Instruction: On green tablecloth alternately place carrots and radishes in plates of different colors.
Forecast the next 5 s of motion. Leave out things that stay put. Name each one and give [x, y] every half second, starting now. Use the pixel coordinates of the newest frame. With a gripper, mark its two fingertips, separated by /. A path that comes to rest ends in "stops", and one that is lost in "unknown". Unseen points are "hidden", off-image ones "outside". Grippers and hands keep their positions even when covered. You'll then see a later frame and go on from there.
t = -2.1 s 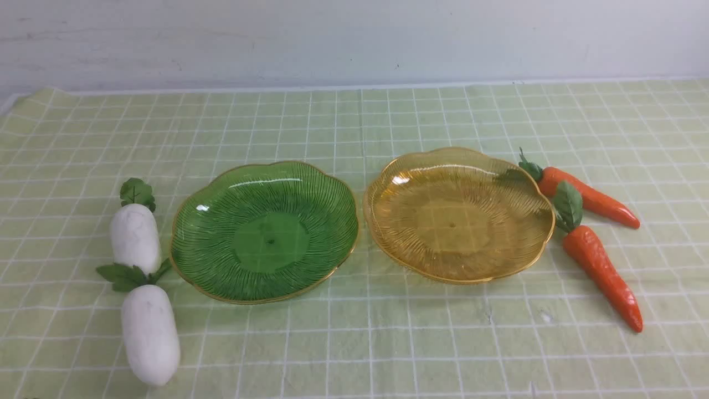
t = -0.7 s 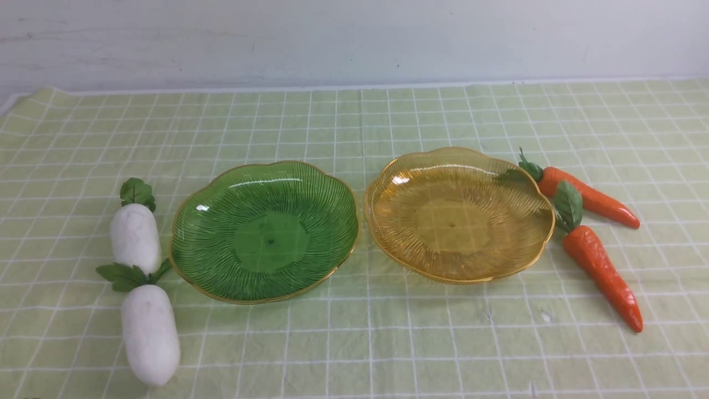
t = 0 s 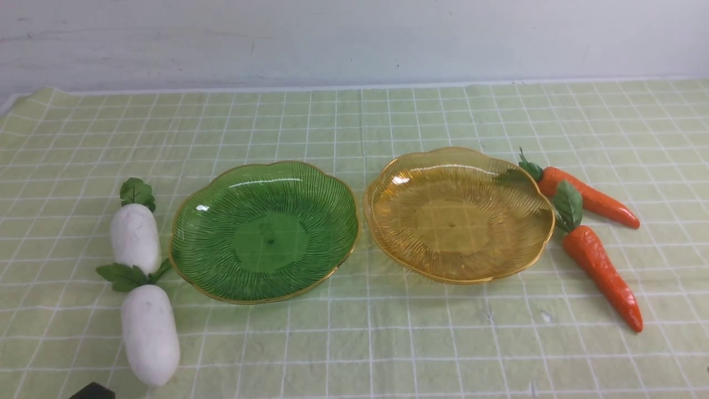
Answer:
orange carrot with broad leaves: [596, 263] [596, 263] [596, 263] [597, 263] [597, 263] [580, 222] [514, 175] [453, 209] stops
orange carrot with small leaves: [579, 193] [579, 193] [579, 193] [579, 193] [579, 193] [579, 193] [579, 193] [579, 193] [580, 193] [583, 191] [590, 177]
robot's left gripper: [99, 398]/[99, 398] [68, 344]/[68, 344] [110, 387]/[111, 387] [104, 388]/[106, 387] [102, 393]/[107, 392] stops
robot's right gripper: outside outside [677, 305]/[679, 305] [603, 275]/[635, 271] [597, 302]/[631, 294] [630, 283]/[649, 279] [496, 212]/[513, 208] [475, 227]/[514, 222] [575, 177]/[618, 169] [583, 215]/[618, 195] [626, 197]/[642, 188]

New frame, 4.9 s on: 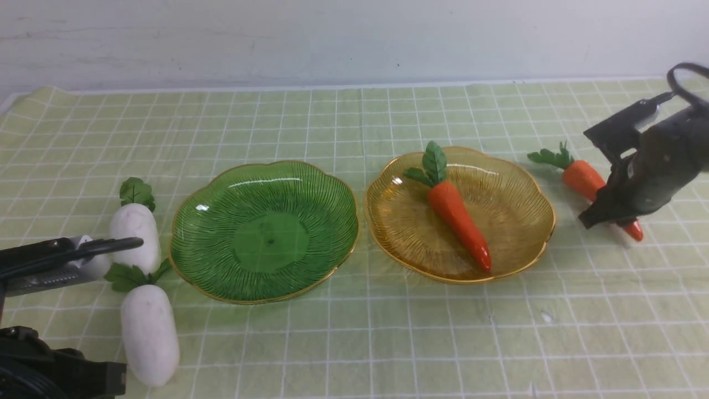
orange carrot with small leaves: [592, 187] [565, 159] [482, 212] stops
white radish with spread leaves: [147, 325] [147, 325] [147, 325] [147, 324] [146, 324] [137, 318] [144, 300] [196, 277] [247, 254] [273, 242] [268, 244]
white radish with bunched leaves: [136, 232] [136, 232] [136, 232] [136, 232] [136, 232] [136, 232] [136, 232] [136, 232] [136, 232] [133, 222] [126, 199]
robot's left gripper: [103, 394]/[107, 394] [103, 394]/[107, 394] [103, 394]/[107, 394] [91, 367]/[121, 362] [110, 348]/[159, 332] [127, 360]/[166, 347] [121, 253]/[161, 237] [240, 238]/[276, 228] [196, 183]/[238, 174] [114, 227]/[157, 211] [86, 217]/[128, 209]
robot's right gripper: [614, 213]/[629, 205] [563, 182]/[581, 185] [484, 226]/[523, 230] [513, 217]/[530, 216] [630, 335]/[630, 335] [636, 335]/[636, 335] [628, 314]/[628, 314] [627, 312]/[627, 312] [627, 313]/[627, 313] [628, 315]/[628, 315] [629, 330]/[629, 330]

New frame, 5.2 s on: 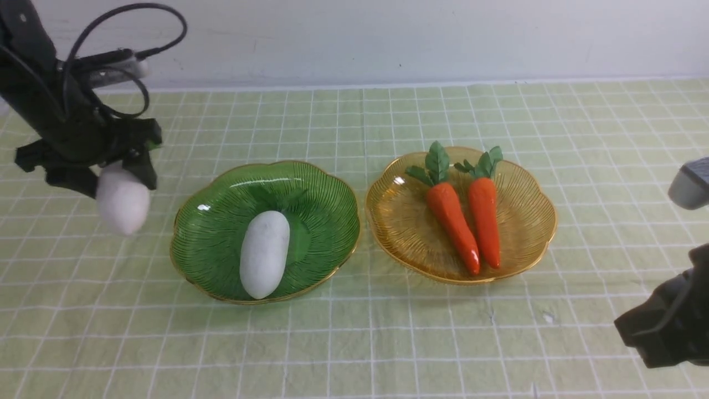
white radish with bunched leaves: [123, 190] [187, 222] [226, 239] stops
robot's left gripper: [106, 192]/[149, 184] [207, 230]/[246, 227] [202, 238]/[245, 236] [201, 237]/[244, 235] [201, 237]/[244, 235] [221, 204]/[230, 204] [225, 154]/[225, 154] [213, 119]/[213, 119] [142, 5]/[142, 5] [44, 99]/[44, 99] outside
robot's right gripper: [629, 329]/[629, 329] [626, 325]/[626, 324] [686, 294]/[686, 294] outside outside outside outside outside outside stops

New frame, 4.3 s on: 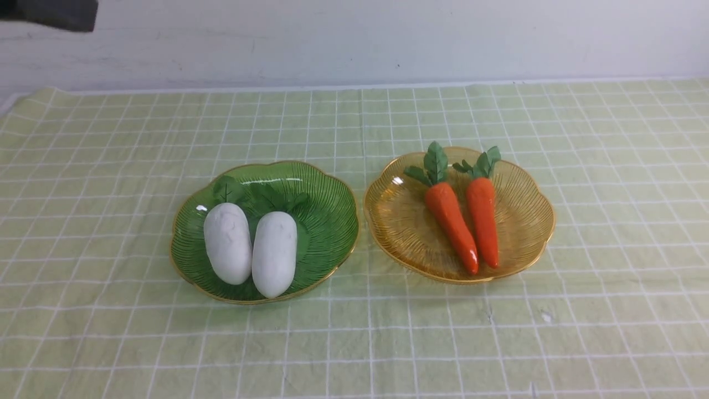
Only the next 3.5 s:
robot's left gripper: [84, 12]/[84, 12] outside outside [25, 330]/[25, 330] outside outside stops

